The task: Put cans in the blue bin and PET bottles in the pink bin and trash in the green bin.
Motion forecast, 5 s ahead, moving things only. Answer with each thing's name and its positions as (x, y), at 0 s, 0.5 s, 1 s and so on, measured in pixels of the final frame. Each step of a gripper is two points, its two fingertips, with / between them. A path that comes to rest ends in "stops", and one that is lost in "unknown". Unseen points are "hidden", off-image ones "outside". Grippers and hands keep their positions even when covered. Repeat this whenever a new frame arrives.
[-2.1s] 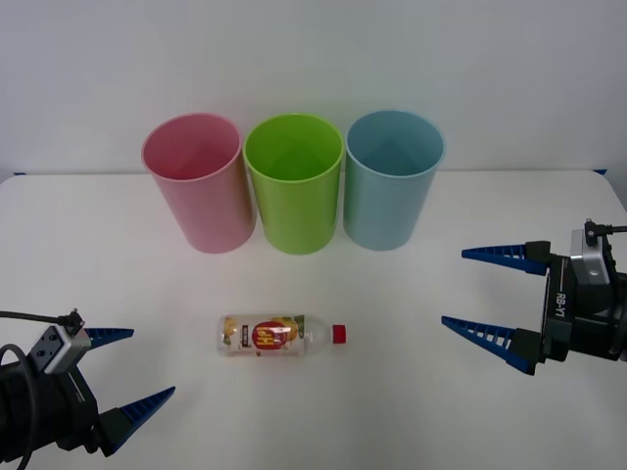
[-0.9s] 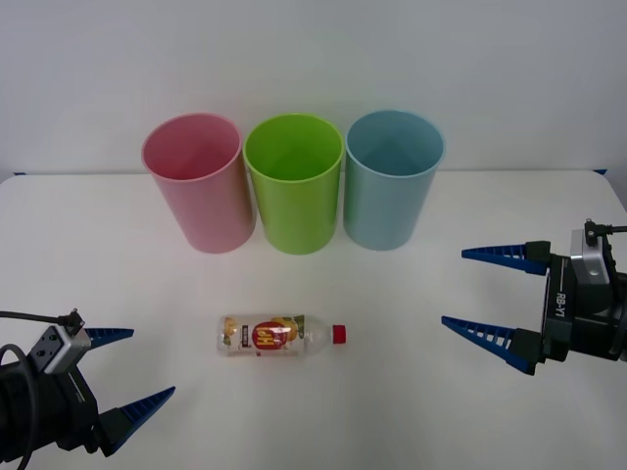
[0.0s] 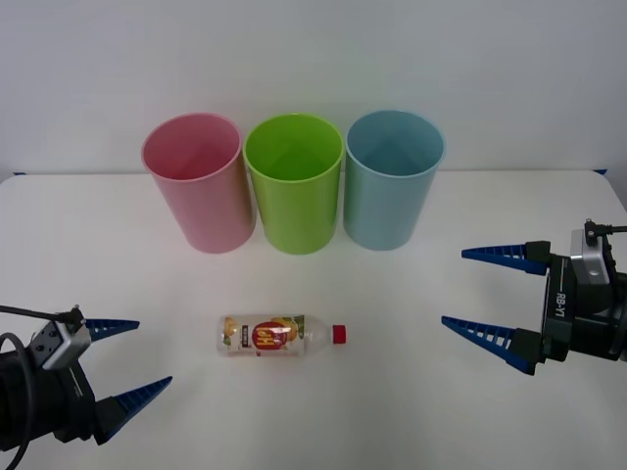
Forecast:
robot's left gripper: (167, 380)/(138, 330) (181, 380)/(158, 307) (193, 390)/(186, 313) (203, 386)/(199, 311) (220, 389)/(219, 314) (246, 377)/(248, 307) (259, 369)/(259, 303) (267, 369)/(266, 306) (275, 372)/(275, 311) (277, 357)/(277, 318) (279, 343)/(279, 331)

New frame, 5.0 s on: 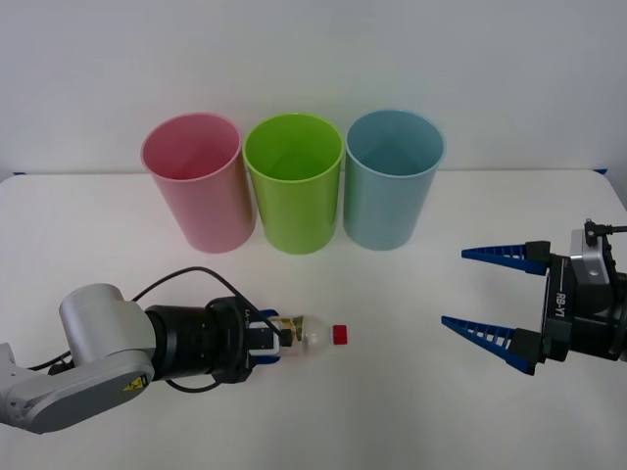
clear plastic bottle with red cap: (280, 336) (285, 320) (267, 288) (241, 260) (216, 190) (202, 139) (188, 88) (181, 62) (182, 65) (194, 108) (205, 178)
robot's left gripper: (279, 343)/(279, 331) (290, 336)/(287, 324) (272, 303)/(265, 292) (254, 282)/(245, 273) (230, 200)/(220, 195) (214, 114)/(203, 111) (200, 75)/(189, 73) (196, 71)/(185, 69) (197, 74)/(186, 71) (202, 69)/(167, 60) (214, 73)/(156, 56)

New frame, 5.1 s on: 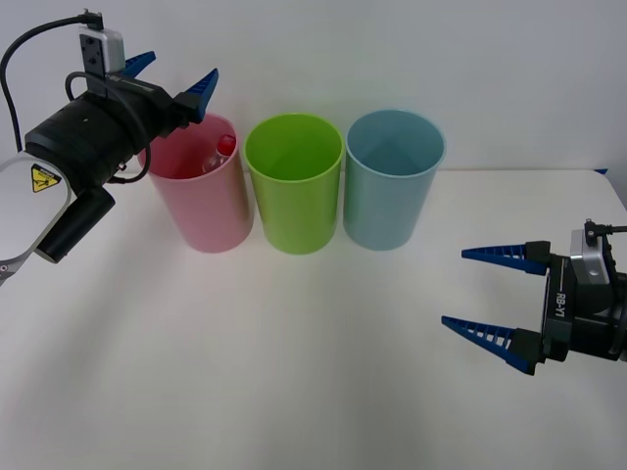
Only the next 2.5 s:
robot's left gripper: (213, 73)/(156, 56) (224, 82)/(171, 62) (217, 142)/(174, 108) (186, 245)/(149, 202) (165, 306)/(128, 261) (155, 344)/(113, 301)

